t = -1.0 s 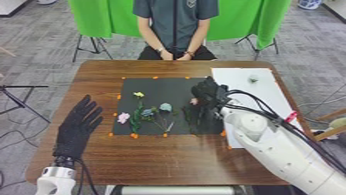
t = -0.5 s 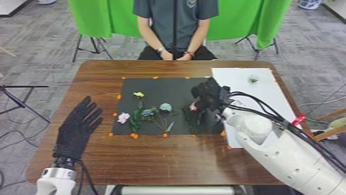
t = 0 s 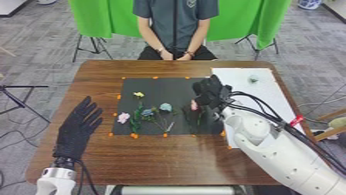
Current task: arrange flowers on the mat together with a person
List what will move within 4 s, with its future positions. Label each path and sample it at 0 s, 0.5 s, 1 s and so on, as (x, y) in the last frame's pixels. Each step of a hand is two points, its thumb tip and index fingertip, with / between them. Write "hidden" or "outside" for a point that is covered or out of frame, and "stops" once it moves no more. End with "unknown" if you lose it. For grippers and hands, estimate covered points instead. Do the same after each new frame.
pale blue flower: (253, 79) (253, 79) (253, 79) (253, 79) (250, 80) (247, 81) (244, 82) (223, 103) (210, 116)
right robot hand: (197, 101)/(195, 89) (203, 89)/(203, 81) (228, 83)/(226, 82) (266, 79)/(260, 87) (270, 79)/(264, 88) (266, 79)/(261, 88) (263, 79)/(258, 88) (257, 79)/(252, 89) (254, 79)/(249, 89)
human hand on the left: (172, 55)/(170, 60) (172, 55)/(170, 60) (172, 55)/(171, 60) (172, 54)/(171, 60) (192, 63)/(193, 66) (216, 75)/(220, 73) (241, 87)/(247, 81) (198, 64)/(205, 58) (172, 49)/(180, 44)

